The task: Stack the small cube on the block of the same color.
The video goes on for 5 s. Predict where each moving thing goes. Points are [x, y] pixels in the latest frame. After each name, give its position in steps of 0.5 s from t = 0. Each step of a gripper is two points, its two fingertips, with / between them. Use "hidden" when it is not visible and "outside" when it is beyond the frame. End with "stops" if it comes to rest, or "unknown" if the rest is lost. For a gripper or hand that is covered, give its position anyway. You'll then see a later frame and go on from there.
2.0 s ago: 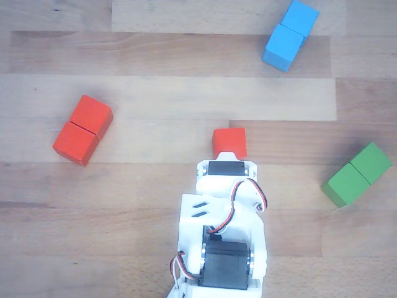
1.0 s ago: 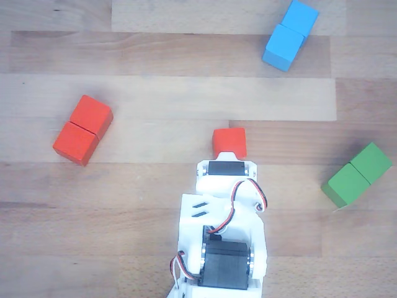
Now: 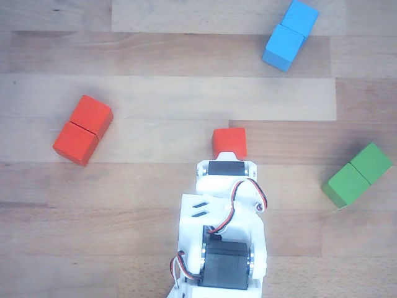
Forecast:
white robot gripper: [226, 153]/[226, 159] [226, 153]/[226, 159] [226, 153]/[226, 159] [227, 153]/[226, 159] [231, 126]/[231, 134] [232, 122]/[231, 139] [232, 124]/[230, 155] [231, 125]/[229, 168] [231, 128]/[228, 172] [230, 130]/[228, 172] [230, 130]/[228, 168]

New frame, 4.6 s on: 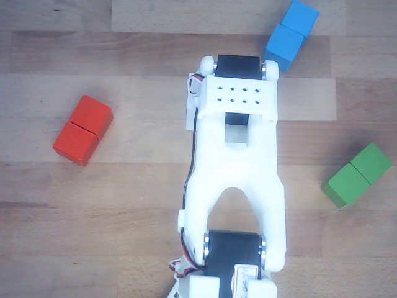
white robot gripper: [230, 130]/[228, 172] [230, 130]/[228, 166] [230, 130]/[229, 161] [230, 130]/[229, 156] [233, 105]/[231, 132] [189, 79]/[193, 107] [111, 90]/[125, 116] [60, 120]/[80, 140] [60, 113]/[79, 133] [65, 107]/[83, 128] [70, 101]/[87, 122]

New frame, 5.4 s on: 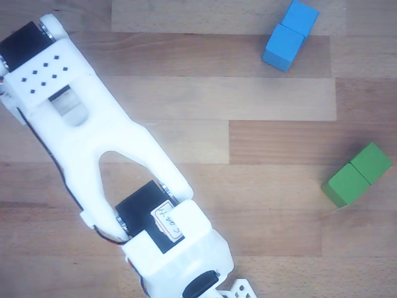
white robot gripper: [70, 99]/[94, 129] [70, 99]/[96, 131] [87, 87]/[109, 122] [133, 68]/[147, 106] [220, 59]/[220, 99] [230, 93]/[228, 127] [233, 117]/[231, 143] [231, 135]/[229, 152] [228, 153]/[228, 160] stops

